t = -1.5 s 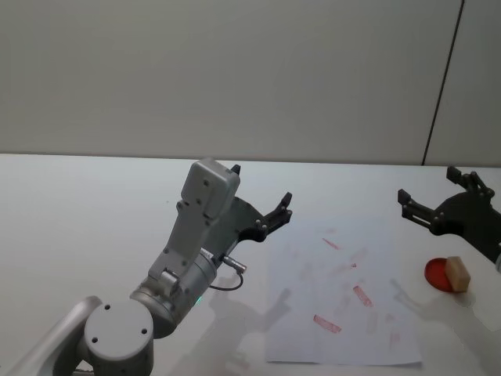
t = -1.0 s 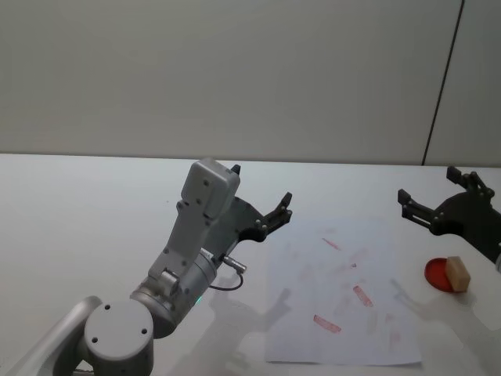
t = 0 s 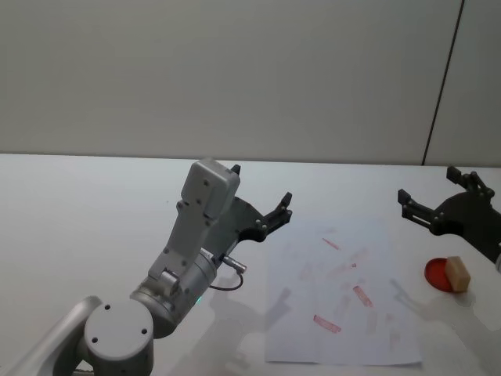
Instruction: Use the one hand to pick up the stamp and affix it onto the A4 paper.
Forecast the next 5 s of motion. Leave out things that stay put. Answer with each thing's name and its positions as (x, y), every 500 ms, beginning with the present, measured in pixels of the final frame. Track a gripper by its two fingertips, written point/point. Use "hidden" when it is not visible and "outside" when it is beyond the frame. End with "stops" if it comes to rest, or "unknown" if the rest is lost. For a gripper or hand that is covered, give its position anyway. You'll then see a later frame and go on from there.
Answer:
robot's right gripper: (400, 196)/(445, 173) (400, 196)/(445, 173) (402, 203)/(447, 181) (410, 234)/(455, 214) (432, 260)/(479, 243) (445, 265)/(495, 252) (451, 264)/outside (447, 264)/(496, 259) (440, 267)/(488, 262) (437, 270)/(484, 264) (436, 271)/(478, 267)

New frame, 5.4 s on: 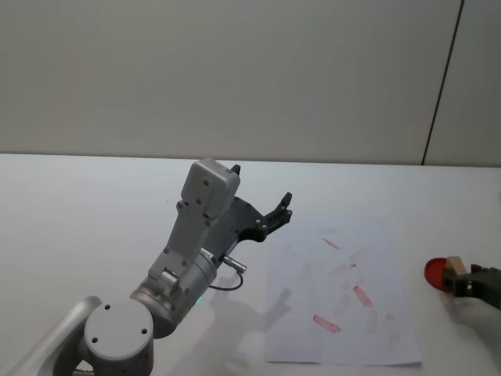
wooden stamp: (457, 274) (459, 274) (458, 269) (455, 264) (452, 269) (452, 269) (452, 261) (444, 244) (418, 234) (386, 237) (358, 244)
robot's right gripper: (443, 271)/(469, 268) (451, 271)/(462, 269) (451, 267)/(461, 266) (446, 260)/(457, 258) (444, 267)/(454, 265) (444, 270)/(454, 269) (443, 261)/(454, 259) (437, 243)/(448, 240) (409, 234)/(418, 230) (377, 237)/(385, 232) (349, 251)/(355, 244)

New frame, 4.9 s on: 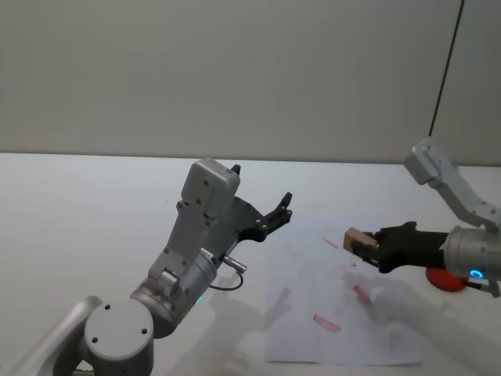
wooden stamp: (360, 242) (351, 252) (342, 261) (333, 271) (329, 278) (328, 283) (328, 287) (329, 289) (331, 290) (333, 291) (333, 284)
robot's right gripper: (354, 247)/(361, 240) (341, 260)/(346, 253) (334, 264)/(339, 257) (328, 276)/(333, 268) (325, 284)/(330, 276) (322, 288)/(328, 281) (323, 293)/(329, 285) (326, 295)/(331, 288) (329, 299)/(334, 291) stops

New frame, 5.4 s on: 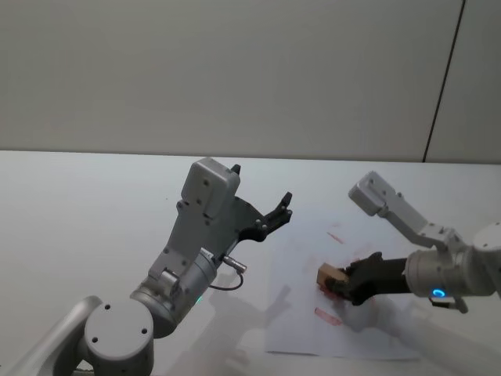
wooden stamp: (332, 278) (350, 265) (367, 252) (406, 244) (434, 239) (443, 243) (447, 249) (449, 254) (448, 259) (446, 265) (447, 268)
robot's right gripper: (328, 285)/(334, 278) (332, 266)/(338, 259) (357, 256)/(364, 250) (401, 250)/(409, 245) (429, 242)/(438, 238) (438, 245)/(448, 241) (441, 248)/(451, 245) (443, 259)/(453, 256) (443, 262)/(453, 259) (443, 263)/(454, 259) (432, 266)/(463, 256)

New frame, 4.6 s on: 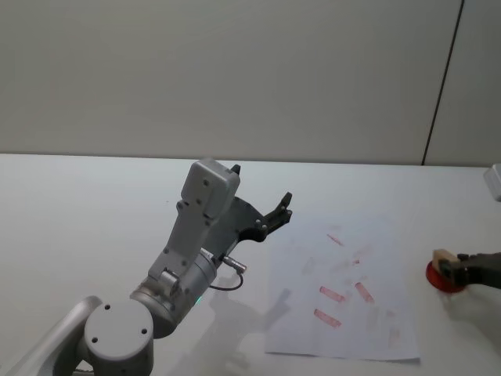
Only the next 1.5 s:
robot's right gripper: (441, 263)/(455, 259) (431, 266)/(464, 256) (419, 259)/(461, 244) (396, 241)/(435, 222)

